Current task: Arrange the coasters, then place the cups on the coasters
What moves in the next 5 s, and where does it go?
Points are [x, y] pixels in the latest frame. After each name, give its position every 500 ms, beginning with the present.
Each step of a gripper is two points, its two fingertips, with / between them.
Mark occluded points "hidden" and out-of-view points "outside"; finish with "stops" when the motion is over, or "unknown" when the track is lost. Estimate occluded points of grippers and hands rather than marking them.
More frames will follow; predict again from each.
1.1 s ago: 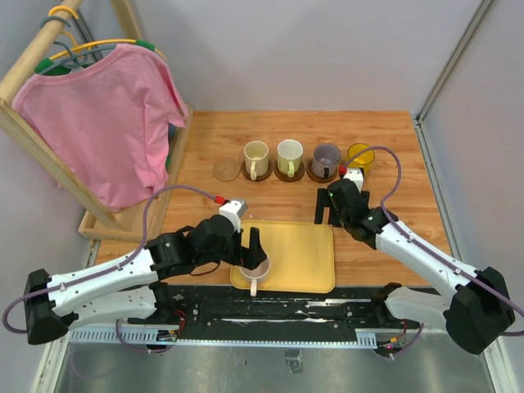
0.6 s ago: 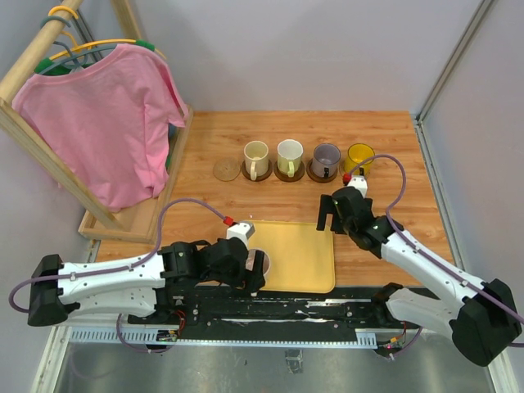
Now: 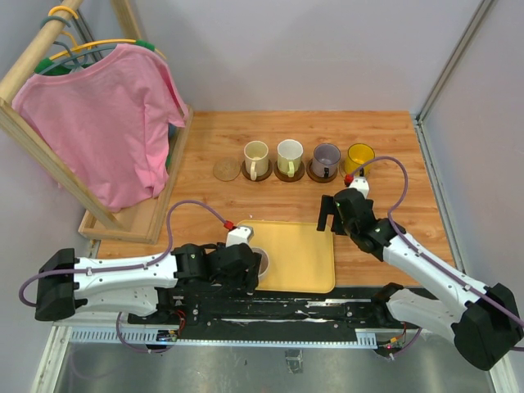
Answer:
pale pink cup: [254, 264] [252, 259] [250, 251] [248, 240] [247, 229] [221, 196] [212, 176] [210, 162] [214, 162] [218, 162] [222, 161]
robot's left gripper: [234, 274]/[257, 281] [226, 272]/[247, 277] [238, 272]/[246, 275] [242, 272]/[245, 273] [240, 249]/[244, 250] [216, 215]/[220, 216] [210, 196]/[214, 197] [209, 180]/[213, 180] [215, 181]/[218, 181] [219, 178]/[222, 178] [220, 175]/[223, 175]
robot's right gripper: [320, 219]/[349, 222] [317, 222]/[345, 224] [316, 224]/[344, 227] [315, 223]/[342, 226] [312, 223]/[339, 223] [305, 211]/[318, 210] [288, 208]/[298, 206] [279, 208]/[288, 206] [272, 216]/[281, 213] [270, 219]/[279, 216] [275, 208]/[285, 205]

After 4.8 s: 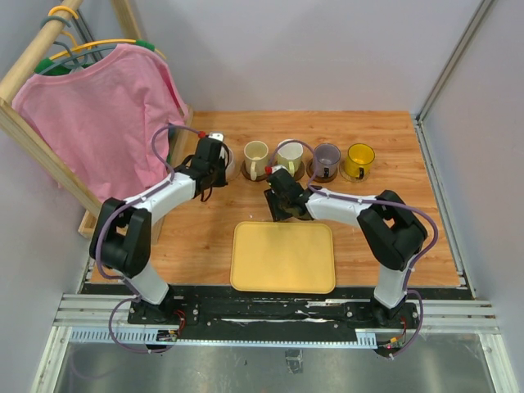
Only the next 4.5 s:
robot's left gripper: [219, 178]/[222, 178] [222, 169]/[226, 169] [222, 174]/[225, 174] [221, 174]/[225, 174] [222, 174]/[226, 175] [210, 172]/[233, 172] [202, 171]/[228, 170] [173, 158]/[204, 152] [158, 184]/[189, 176] [155, 195]/[186, 185]
robot's right gripper: [273, 215]/[283, 212] [291, 182]/[304, 179] [328, 181]/[343, 181] [327, 184]/[343, 184] [327, 185]/[343, 185] [325, 186]/[341, 186] [325, 187]/[342, 186] [380, 178]/[406, 189] [407, 194]/[437, 215] [410, 201]/[440, 222]

